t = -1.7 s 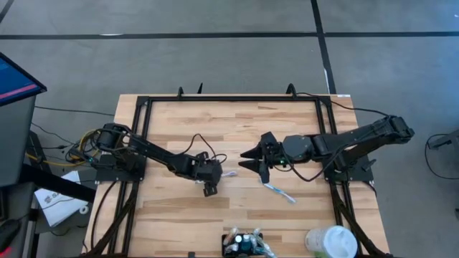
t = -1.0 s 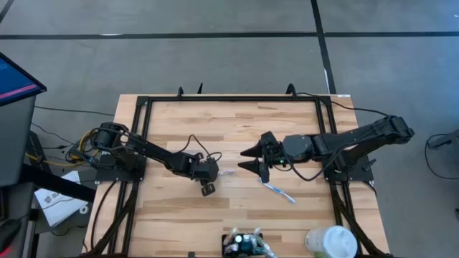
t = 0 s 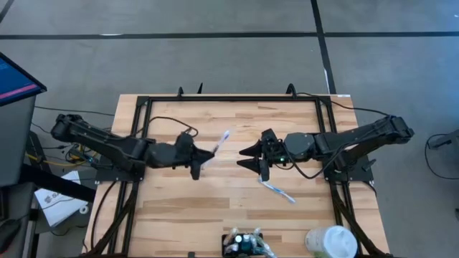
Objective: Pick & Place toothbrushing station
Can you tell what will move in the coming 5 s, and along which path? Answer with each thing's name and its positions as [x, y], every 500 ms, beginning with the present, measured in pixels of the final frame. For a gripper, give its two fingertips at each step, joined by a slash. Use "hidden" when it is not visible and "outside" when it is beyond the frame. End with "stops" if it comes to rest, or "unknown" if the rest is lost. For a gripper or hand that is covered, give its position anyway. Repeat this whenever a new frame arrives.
purple wrapped toothbrush: [216, 149] [217, 143] [226, 142] [231, 141] [233, 140] [233, 140] [233, 141] [234, 141] [236, 148] [239, 159] [241, 163]
robot's left gripper: [214, 154]/[214, 154] [217, 147]/[217, 147] [228, 150]/[228, 150] [233, 151]/[233, 151] [234, 148]/[234, 149] [234, 147]/[234, 147] [234, 145]/[234, 145] [236, 146]/[236, 147] [237, 151]/[235, 155] [238, 157]/[236, 163] [238, 153]/[237, 159]
robot's right gripper: [237, 163]/[239, 154] [236, 159]/[238, 149] [236, 163]/[237, 152] [233, 166]/[235, 156] [228, 165]/[229, 155] [226, 158]/[227, 148] [227, 160]/[227, 154] [227, 158]/[227, 157] [230, 165]/[230, 165] [238, 177]/[238, 176] [241, 180]/[241, 179]

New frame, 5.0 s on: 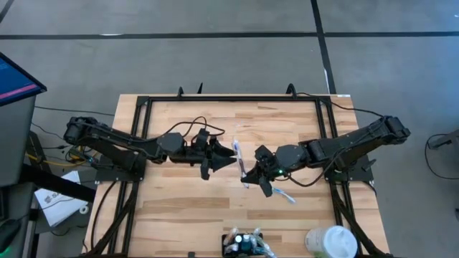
purple wrapped toothbrush: [241, 163] [241, 162] [241, 162] [241, 163] [240, 163] [235, 170] [225, 189] [225, 225] [225, 246] stops
robot's left gripper: [238, 153]/[237, 159] [238, 148]/[238, 155] [242, 149]/[242, 155] [242, 152]/[242, 154] [242, 155]/[242, 156] [238, 162]/[238, 163] [224, 178]/[224, 178] [218, 209]/[218, 209] [233, 238]/[233, 238] [229, 232]/[229, 232] [227, 239]/[227, 239]
robot's right gripper: [241, 180]/[241, 179] [241, 178]/[241, 177] [241, 177]/[241, 176] [241, 177]/[241, 176] [239, 177]/[240, 174] [241, 186]/[242, 175] [246, 196]/[245, 186] [255, 217]/[252, 203] [268, 219]/[266, 201] stops

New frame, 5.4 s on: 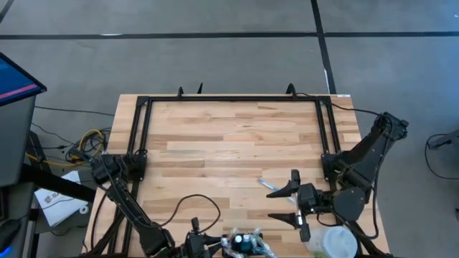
robot's left gripper: [228, 239]/[228, 240] [231, 241]/[231, 241] [233, 238]/[233, 239] [232, 239]/[232, 239] [232, 239]/[233, 239] [232, 240]/[233, 243] [230, 240]/[233, 248] [227, 245]/[230, 252] [215, 238]/[218, 244] [205, 219]/[209, 225] [205, 201]/[208, 208]
robot's right gripper: [268, 214]/[267, 197] [265, 209]/[264, 192] [264, 207]/[264, 190] [262, 203]/[262, 187] [260, 203]/[260, 187] [260, 203]/[260, 187] [264, 212]/[262, 196] [273, 214]/[271, 199] [283, 201]/[285, 188] [285, 196]/[288, 186] [288, 197]/[290, 188]

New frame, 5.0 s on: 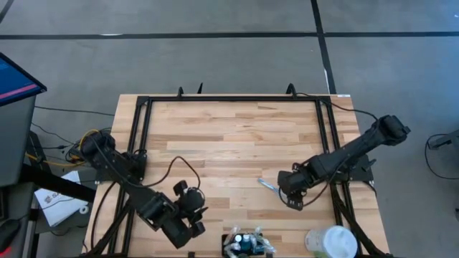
blue wrapped toothbrush: [277, 191] [277, 191] [277, 191] [277, 191] [277, 191] [277, 191] [277, 191] [275, 191] [271, 193] [267, 194] [262, 195]
robot's left gripper: [205, 201]/[208, 208] [205, 197]/[208, 204] [198, 196]/[201, 202] [197, 198]/[200, 204] [196, 197]/[199, 203] [196, 198]/[199, 204] stops
robot's right gripper: [288, 197]/[290, 188] [298, 198]/[298, 195] [273, 205]/[273, 204] [289, 200]/[289, 200] [287, 207]/[287, 207] [274, 210]/[274, 210] [280, 197]/[277, 195] [277, 200]/[269, 196] [281, 198]/[271, 195] [274, 199]/[265, 196] [272, 206]/[262, 205]

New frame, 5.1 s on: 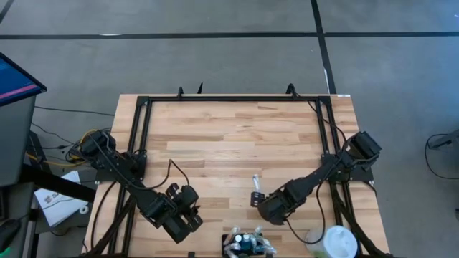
blue wrapped toothbrush: [261, 195] [261, 195] [261, 195] [265, 196] hidden [237, 148] [232, 145] [229, 154] [228, 161] [227, 162] [227, 165]
robot's left gripper: [195, 201]/[199, 206] [195, 201]/[199, 206] [195, 202]/[199, 207] [195, 202]/[199, 207] [196, 201]/[200, 205] [200, 195]/[201, 197] [200, 163]/[201, 164] [214, 155]/[217, 167] [229, 162]/[229, 178] [234, 166]/[233, 180] [233, 174]/[233, 175]
robot's right gripper: [270, 206]/[260, 204] [268, 207]/[259, 204] [267, 205]/[259, 203] [262, 202]/[262, 202] [254, 184]/[254, 184] [232, 152]/[232, 152] [230, 136]/[230, 136] [228, 154]/[228, 154] stops

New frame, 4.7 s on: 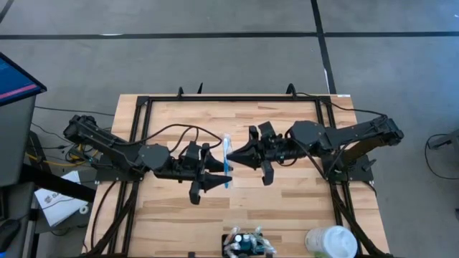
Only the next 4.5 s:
blue wrapped toothbrush: [227, 162] [227, 166] [228, 171] [234, 177] [234, 174] [236, 173] [236, 175] [236, 178] [242, 188] [260, 219]
robot's left gripper: [234, 169]/[233, 178] [232, 176]/[232, 177] [236, 179]/[236, 180] [241, 184]/[241, 185] [242, 181]/[242, 182] [243, 182]/[242, 183] [242, 182]/[242, 183] [242, 181]/[242, 188] [236, 181]/[235, 198] [231, 182]/[231, 194]
robot's right gripper: [227, 157]/[227, 157] [227, 160]/[227, 159] [233, 176]/[229, 163] [233, 180]/[231, 167] [231, 180]/[229, 167] [230, 177]/[228, 165] [230, 172]/[229, 168] [230, 171]/[230, 171] [235, 180]/[235, 179] [257, 217]/[257, 216]

